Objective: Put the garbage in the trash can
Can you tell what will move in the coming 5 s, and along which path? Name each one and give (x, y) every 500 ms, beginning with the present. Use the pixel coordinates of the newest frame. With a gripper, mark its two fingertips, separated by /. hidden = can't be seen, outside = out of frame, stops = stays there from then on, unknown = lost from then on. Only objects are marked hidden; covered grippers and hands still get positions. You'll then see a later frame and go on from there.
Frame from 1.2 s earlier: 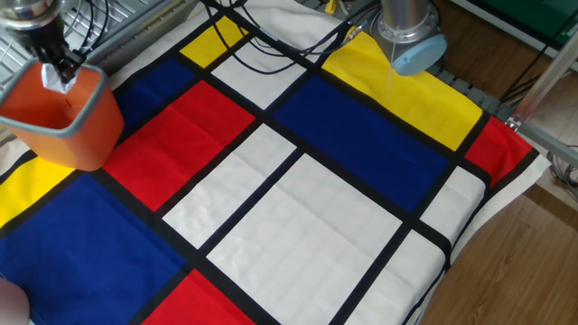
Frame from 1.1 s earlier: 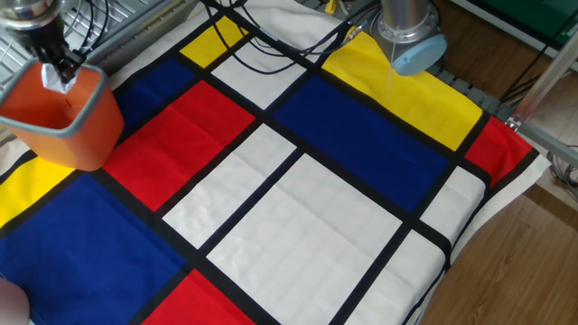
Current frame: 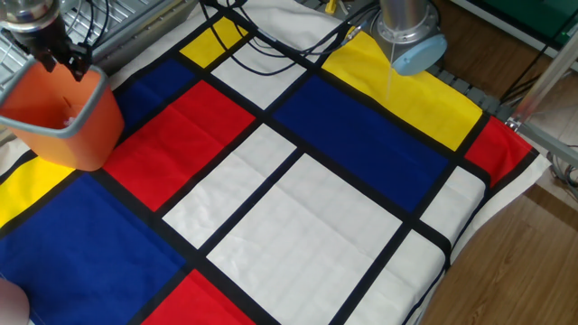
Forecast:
black robot gripper: (50, 70)/(78, 80) (71, 63)/(83, 67) (89, 64)/(95, 65) (112, 75)/(118, 75) (131, 89)/(136, 88) (138, 100)/(144, 98) (144, 109)/(149, 107) (152, 121)/(158, 119) (163, 143)/(169, 141) (149, 153)/(154, 151) (146, 154)/(152, 152)

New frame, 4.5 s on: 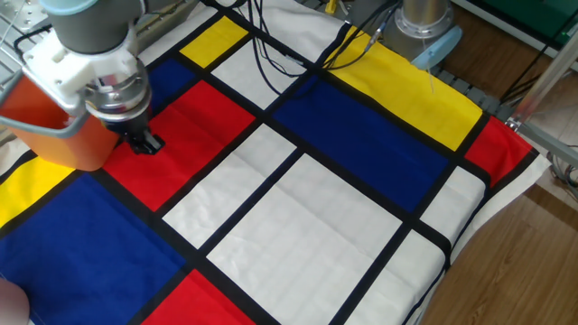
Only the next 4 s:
black robot gripper: (149, 153)/(154, 151) (146, 154)/(152, 152) (148, 161)/(154, 159) (157, 176)/(163, 174) (146, 179)/(151, 176) (143, 183)/(149, 181) (147, 189)/(153, 187) stops

